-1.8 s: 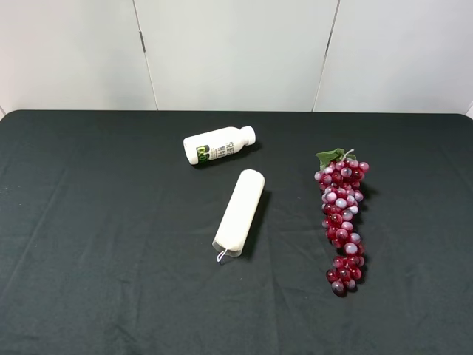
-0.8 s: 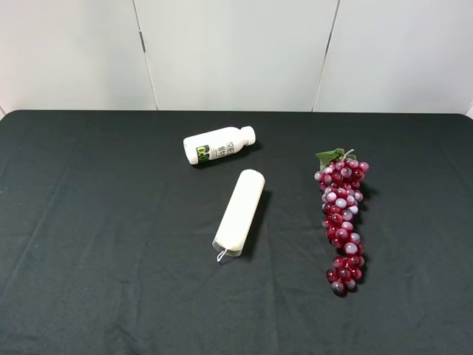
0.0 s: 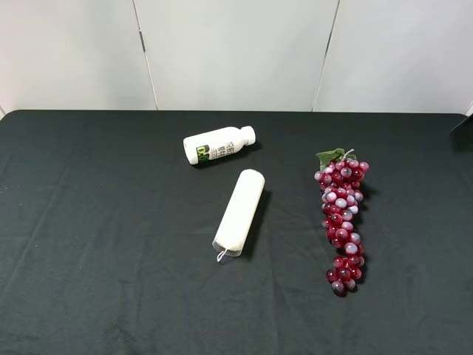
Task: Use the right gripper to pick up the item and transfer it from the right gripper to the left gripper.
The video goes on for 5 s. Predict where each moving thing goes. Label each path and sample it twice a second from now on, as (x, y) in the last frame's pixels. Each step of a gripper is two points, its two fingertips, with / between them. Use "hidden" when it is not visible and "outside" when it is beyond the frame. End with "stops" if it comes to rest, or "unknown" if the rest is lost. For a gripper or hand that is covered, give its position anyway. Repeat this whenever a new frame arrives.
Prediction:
bunch of red grapes: (342, 218) (342, 218) (342, 218) (342, 218) (342, 218) (340, 215) (345, 196) (351, 141) (332, 121) (304, 121) (289, 119)
right gripper: (454, 149)/(472, 144) (381, 195)/(430, 185) (337, 237)/(396, 222) (320, 252)/(376, 238) (331, 248)/(362, 240) (338, 250)/(354, 243) (349, 203)/(360, 196) (360, 123)/(372, 117) (342, 97)/(354, 92) (311, 100)/(323, 95) (302, 108)/(315, 105)

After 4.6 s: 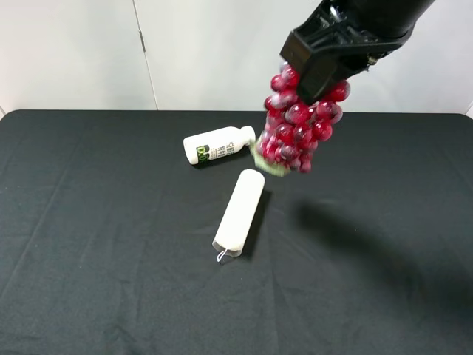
bunch of red grapes: (300, 122) (288, 118) (275, 129) (268, 132) (267, 134) (270, 131) (272, 132) (270, 130) (271, 134) (271, 141) (271, 141)
left gripper: outside outside outside (160, 142)/(103, 89) (203, 166)/(165, 106) (255, 170)/(229, 111) (273, 162)/(249, 111) (276, 142)/(263, 122) (275, 138)/(264, 124) stops
right gripper: (306, 103)/(319, 98) (301, 109)/(314, 105) (301, 109)/(312, 106) (291, 116)/(302, 112) (284, 119)/(296, 115) (280, 120)/(292, 117) (283, 124)/(294, 120) (283, 122)/(294, 117) (287, 129)/(319, 115) (289, 135)/(333, 119) (294, 109)/(351, 91)

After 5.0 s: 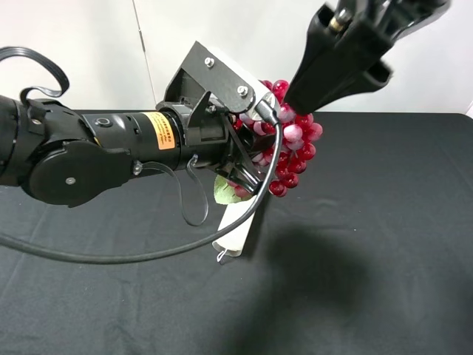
bunch of red grapes: (271, 141) (271, 141) (271, 141) (271, 141) (271, 141) (271, 141) (264, 148) (246, 119) (175, 82) (99, 107) (93, 145)
left gripper: (275, 140)/(264, 126) (275, 140)/(264, 126) (275, 140)/(264, 126) (275, 140)/(264, 126) (275, 140)/(264, 126) (274, 140)/(263, 126) (269, 148)/(257, 134) (256, 131)/(239, 121) (186, 94)/(166, 88) (111, 109)/(93, 104) (104, 146)/(86, 141)
right gripper: (294, 109)/(351, 91) (351, 127)/(421, 115) outside outside outside outside outside outside outside outside outside

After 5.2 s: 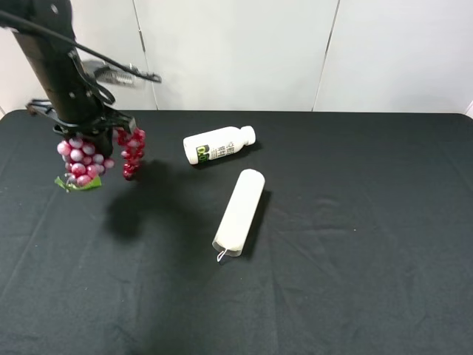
bunch of red grapes: (99, 156) (108, 172) (124, 179) (129, 186) stops
left gripper: (108, 157)/(91, 153) (112, 178)/(94, 172) (126, 180)/(71, 172) (119, 160)/(56, 152) (81, 114)/(20, 101) (3, 59)/(0, 48) outside outside outside outside outside

